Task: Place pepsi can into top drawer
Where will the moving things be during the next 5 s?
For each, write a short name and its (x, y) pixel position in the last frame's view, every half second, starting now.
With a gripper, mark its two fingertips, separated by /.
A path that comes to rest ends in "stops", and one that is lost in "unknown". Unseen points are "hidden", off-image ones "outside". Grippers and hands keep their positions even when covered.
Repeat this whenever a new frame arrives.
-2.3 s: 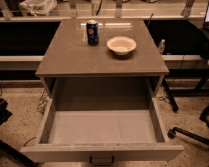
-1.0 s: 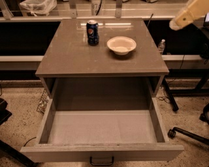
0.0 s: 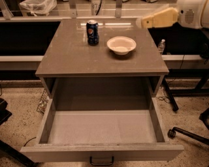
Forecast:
robot gripper: (138, 24)/(138, 21) (137, 23)/(137, 20) (123, 23)/(123, 20) (106, 27)/(107, 24) (96, 30)/(99, 26) (89, 32)/(93, 27) (85, 30)/(89, 26) (81, 28)/(85, 24) (78, 29)/(82, 25) (78, 29)/(82, 24) (80, 26)/(86, 23)

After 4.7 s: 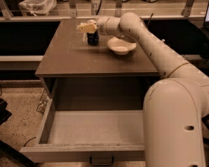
blue pepsi can: (93, 33) (90, 34) (89, 33) (88, 27) (93, 21) (102, 23) (115, 38) (129, 61) (132, 69) (129, 74) (123, 87)
robot gripper: (78, 28)/(82, 24) (80, 26)/(85, 23) (80, 26)/(85, 23) (79, 20)/(84, 16) (85, 13)/(90, 8) (93, 15)/(100, 9) (105, 31)/(113, 23) (120, 56)/(128, 46) (124, 64)/(131, 54) (121, 70)/(128, 59) (115, 84)/(121, 73)

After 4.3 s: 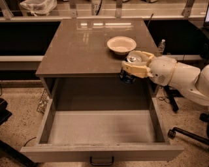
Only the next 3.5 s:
blue pepsi can: (130, 70) (125, 83) (120, 96) (116, 106) (113, 111) (113, 113) stops
robot gripper: (122, 65)/(130, 54) (117, 79)/(123, 68) (111, 94)/(116, 82) (107, 105)/(111, 93) (105, 110)/(109, 98) (105, 111)/(109, 100) (105, 111)/(108, 100) (103, 115)/(109, 99)

